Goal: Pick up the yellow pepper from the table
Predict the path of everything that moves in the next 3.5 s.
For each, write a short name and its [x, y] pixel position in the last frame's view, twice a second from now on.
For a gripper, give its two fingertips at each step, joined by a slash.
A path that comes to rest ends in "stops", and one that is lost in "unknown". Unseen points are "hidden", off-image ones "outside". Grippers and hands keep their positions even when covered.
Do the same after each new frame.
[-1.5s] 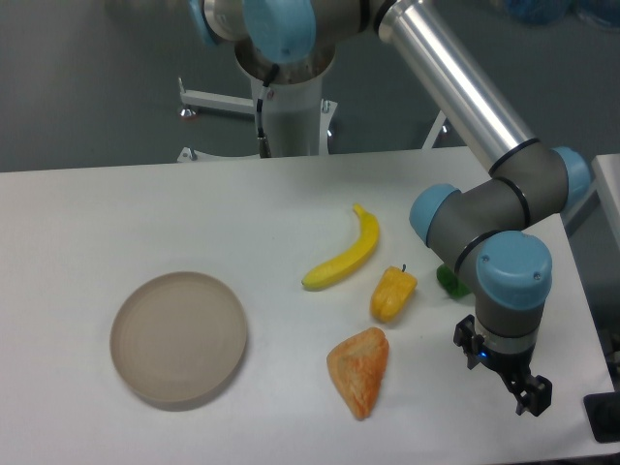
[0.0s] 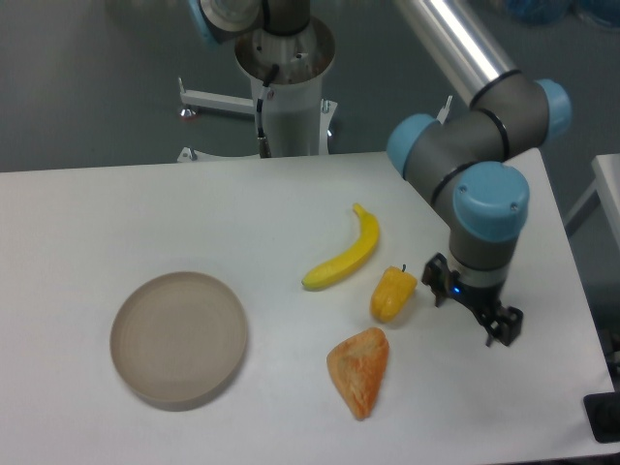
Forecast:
yellow pepper: [392, 294] [392, 294] [392, 294] [392, 294] [392, 294] [394, 294] [397, 306] [356, 317]
gripper: [484, 334]/[439, 298] [438, 304]/[390, 279] [423, 302]/[379, 276] [414, 295]/[371, 269] [413, 296]/[372, 271] [408, 291]/[390, 280] [412, 304]/[393, 290] [370, 314]/[353, 298]

